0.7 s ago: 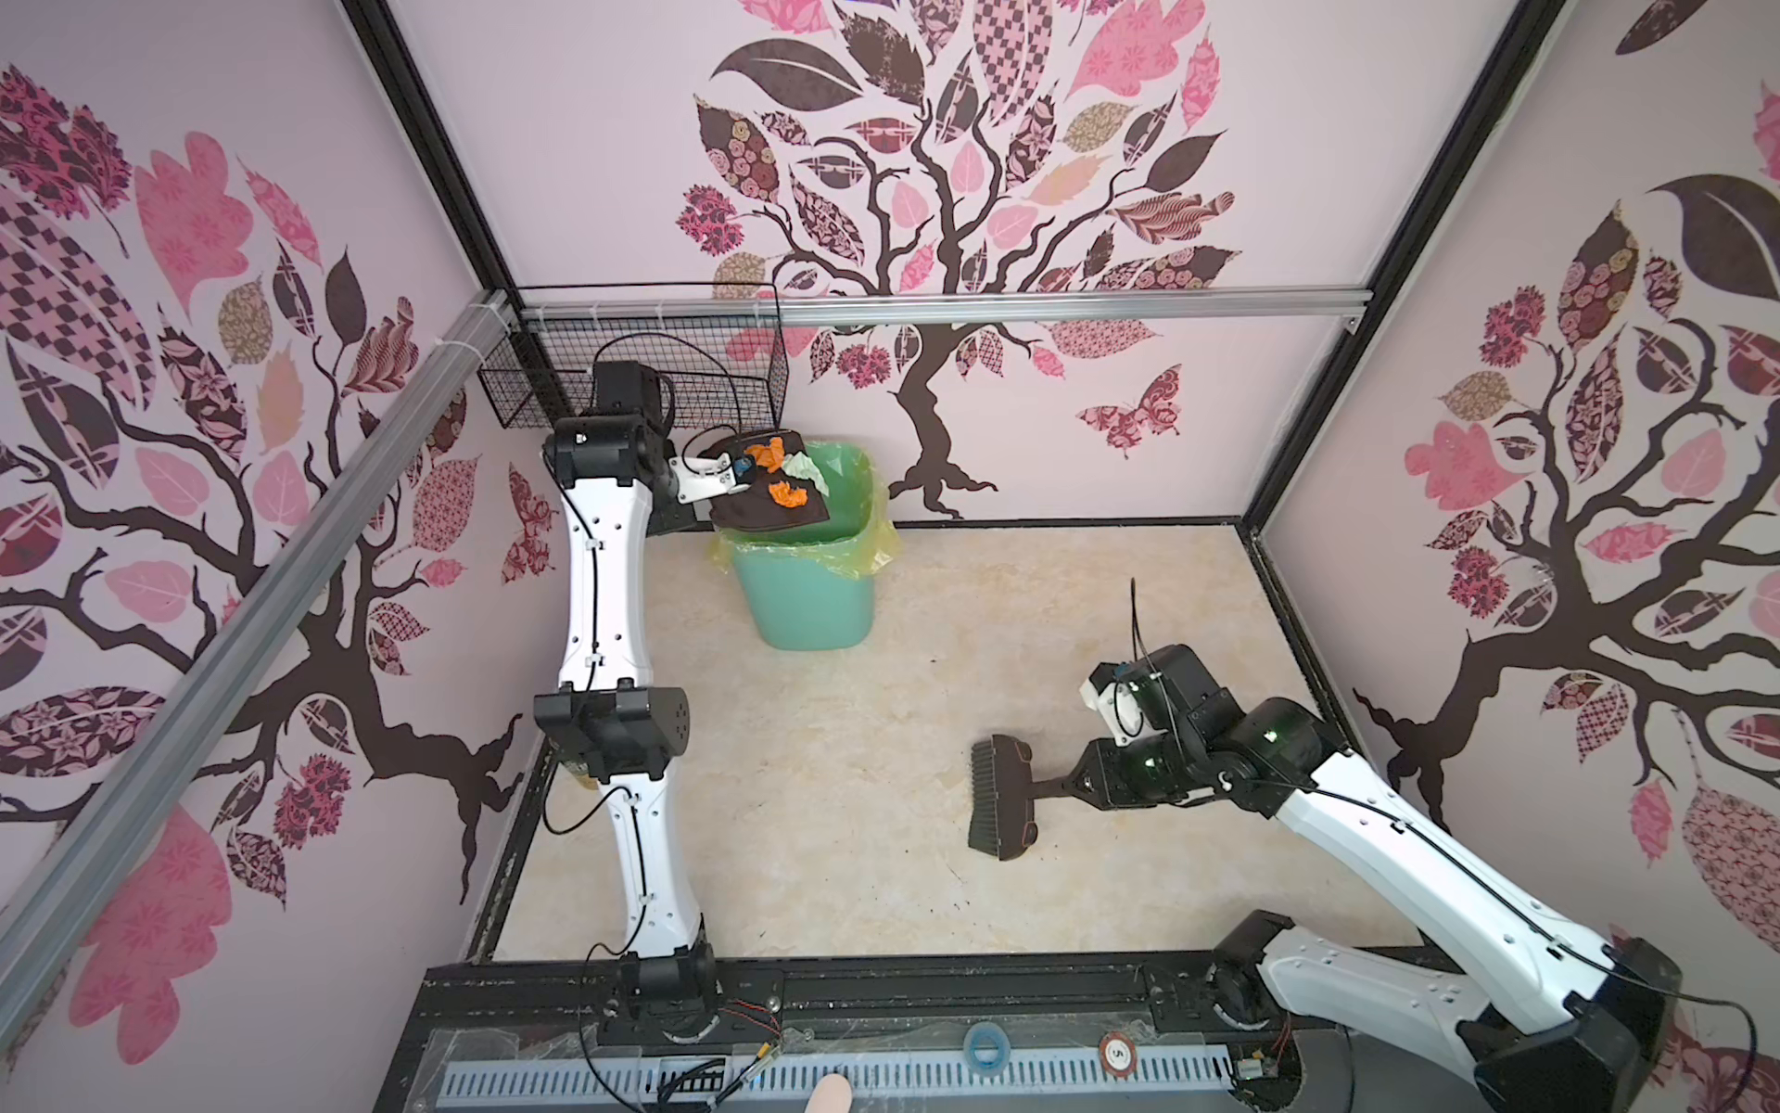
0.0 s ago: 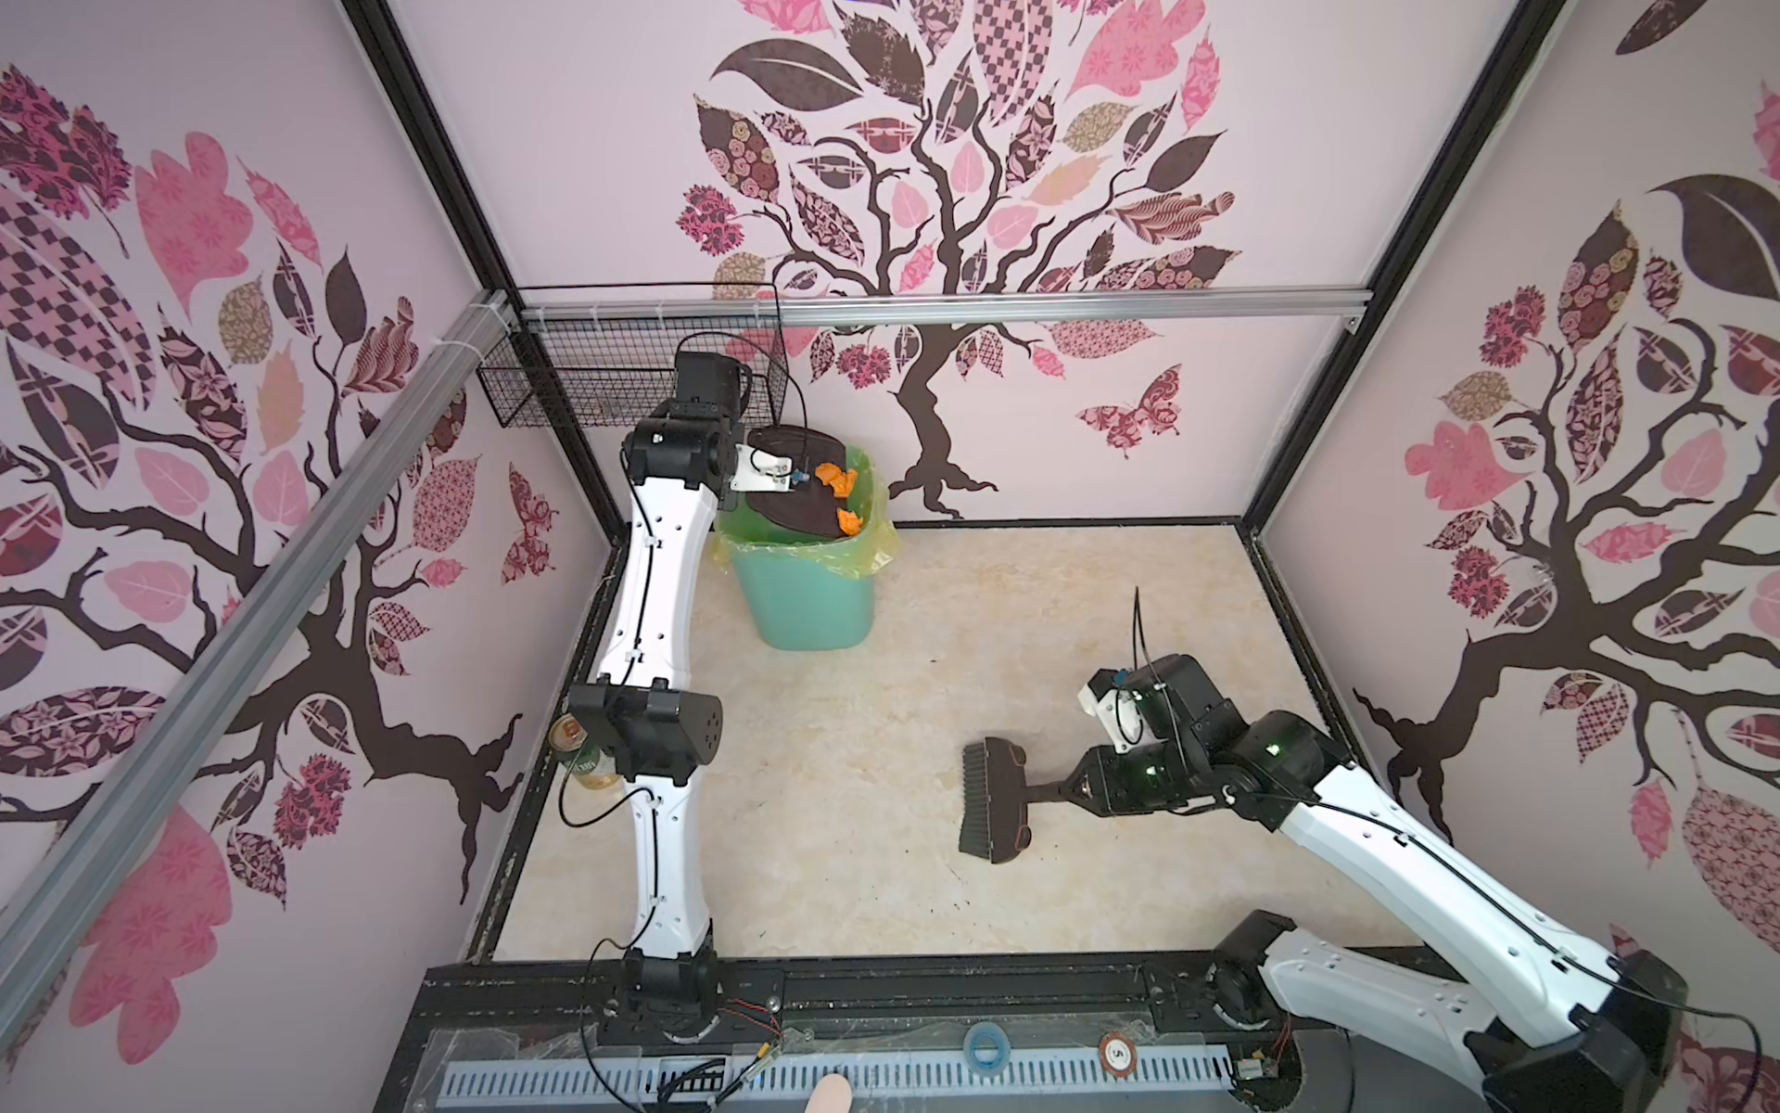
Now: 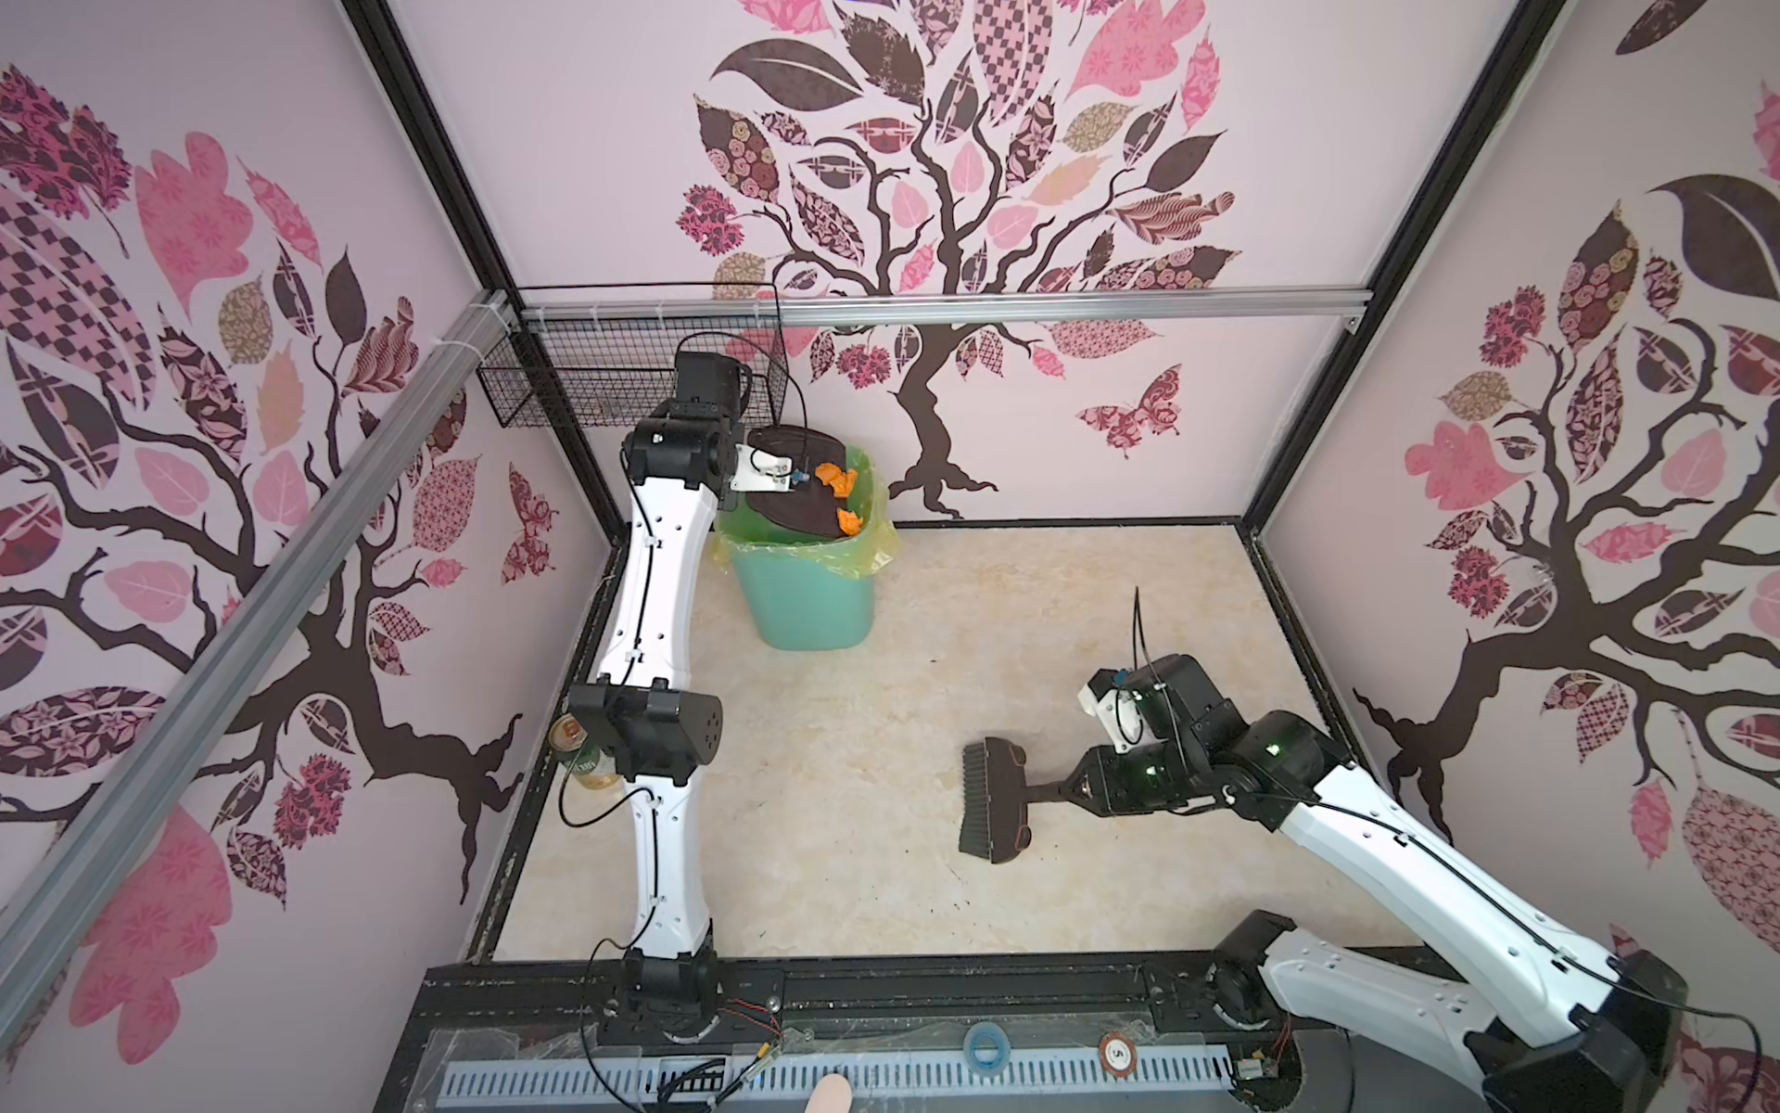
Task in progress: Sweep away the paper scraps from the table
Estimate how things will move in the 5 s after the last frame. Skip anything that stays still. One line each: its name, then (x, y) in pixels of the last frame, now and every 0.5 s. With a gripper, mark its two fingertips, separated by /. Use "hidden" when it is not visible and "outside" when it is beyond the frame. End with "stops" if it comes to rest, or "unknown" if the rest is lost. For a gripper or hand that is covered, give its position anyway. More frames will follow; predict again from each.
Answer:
dark brown dustpan: (790, 481) (793, 473) (812, 530) (838, 664) (858, 727) (873, 732) stops
dark brown hand brush: (1010, 796) (1010, 796) (1022, 781) (1056, 722) (1063, 676) (1077, 681) (1082, 695) (1076, 715) stops
robot's left gripper: (701, 463)/(701, 465) (696, 484)/(697, 486) (702, 519)/(702, 521) (735, 718)/(736, 720) (779, 761)/(780, 762) (810, 764)/(811, 767) (808, 732)/(820, 773) (733, 682)/(768, 704) (712, 674)/(748, 674) (689, 675)/(752, 670) (688, 674)/(752, 669)
robot's right gripper: (1064, 792)/(1077, 792) (1065, 792)/(1078, 792) (1066, 791)/(1078, 791) (1089, 721)/(1103, 720) (1112, 690)/(1122, 698) (1128, 710)/(1134, 721) (1125, 739)/(1135, 757) (1136, 754)/(1179, 804) (1155, 687)/(1221, 708) (1159, 681)/(1226, 697) (1156, 655)/(1222, 670)

